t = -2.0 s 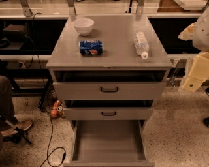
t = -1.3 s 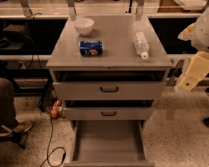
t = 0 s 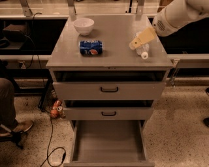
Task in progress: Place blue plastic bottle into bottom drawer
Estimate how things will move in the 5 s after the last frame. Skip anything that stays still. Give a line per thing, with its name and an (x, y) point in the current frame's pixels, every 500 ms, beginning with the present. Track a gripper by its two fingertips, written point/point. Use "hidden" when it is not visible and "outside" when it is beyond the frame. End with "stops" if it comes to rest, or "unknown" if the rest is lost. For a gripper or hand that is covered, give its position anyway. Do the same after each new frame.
clear plastic bottle with blue-white label: (141, 45) (141, 45) (141, 45) (139, 45) (137, 45) (136, 46) (135, 45) (144, 38) (145, 39) (144, 44) (145, 66)
robot gripper with yellow fingers: (131, 47)/(138, 35) (128, 44)/(137, 36) (128, 44)/(137, 37) (128, 46)/(137, 39) (128, 47)/(137, 41) (129, 48)/(137, 43) (131, 49)/(136, 45) (141, 43)/(143, 39) (142, 45)/(145, 40) (143, 50)/(145, 45) (144, 72)/(145, 66)

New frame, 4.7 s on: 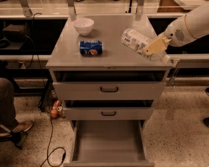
clear plastic bottle with blue-white label: (144, 45) (145, 76) (146, 106) (144, 107) (137, 115) (126, 132) (115, 144) (106, 151) (106, 150) (106, 149) (105, 145)
robot gripper with yellow fingers: (144, 52)/(145, 46) (144, 83)/(144, 75) (146, 113)/(144, 105) (145, 114)/(143, 106) (138, 122)/(137, 114) (128, 138)/(127, 132) (116, 150)/(115, 144) (108, 157)/(107, 151) (107, 156)/(107, 150) (106, 154)/(107, 148) (104, 150)/(106, 145)

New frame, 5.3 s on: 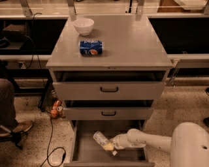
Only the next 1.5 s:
clear plastic bottle with blue-white label: (104, 143) (101, 141) (99, 141) (96, 148)
robot gripper with yellow fingers: (104, 148)/(106, 143) (100, 146)/(103, 141) (99, 145)/(101, 141) (97, 147)/(100, 143)

